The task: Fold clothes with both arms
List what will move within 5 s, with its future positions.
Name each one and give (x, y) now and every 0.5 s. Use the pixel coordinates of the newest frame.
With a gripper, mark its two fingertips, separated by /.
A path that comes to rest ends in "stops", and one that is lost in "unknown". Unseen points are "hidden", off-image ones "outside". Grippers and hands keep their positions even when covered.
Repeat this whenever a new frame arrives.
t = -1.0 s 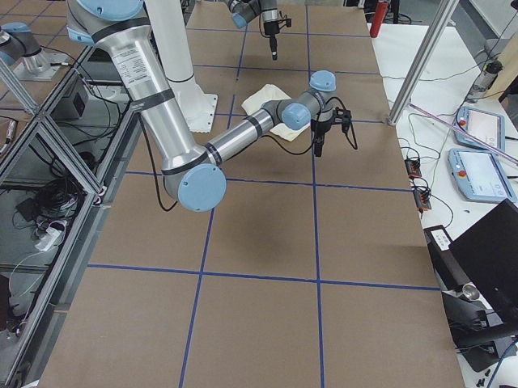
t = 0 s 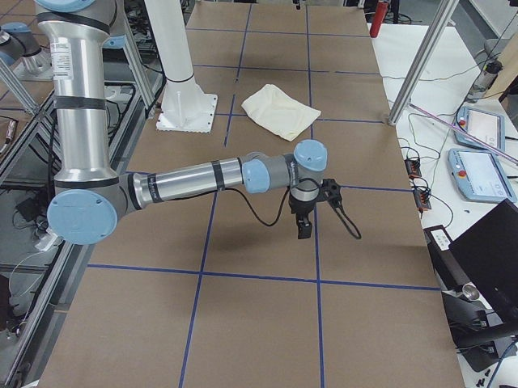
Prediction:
robot's left gripper: (303, 1)/(298, 10) outside outside outside outside outside outside outside outside outside outside/(300, 5)
robot's right gripper: (294, 214)/(301, 237) (272, 242)/(276, 269) (269, 244)/(271, 272) (271, 243)/(271, 271) (288, 243)/(289, 271) (292, 241)/(293, 270) (296, 238)/(296, 266) (299, 237)/(301, 265) (298, 236)/(301, 264) (296, 234)/(300, 262) (294, 234)/(298, 262)

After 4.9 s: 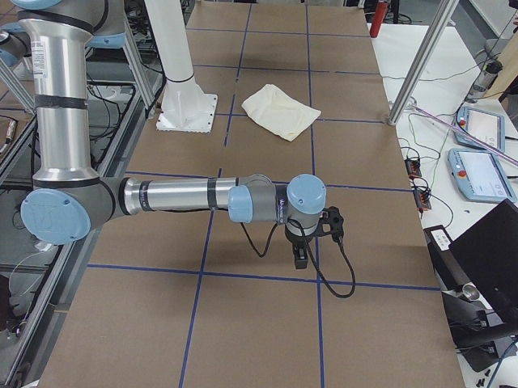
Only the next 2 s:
robot's left gripper: outside/(301, 3) outside/(295, 6) outside/(288, 4) outside outside

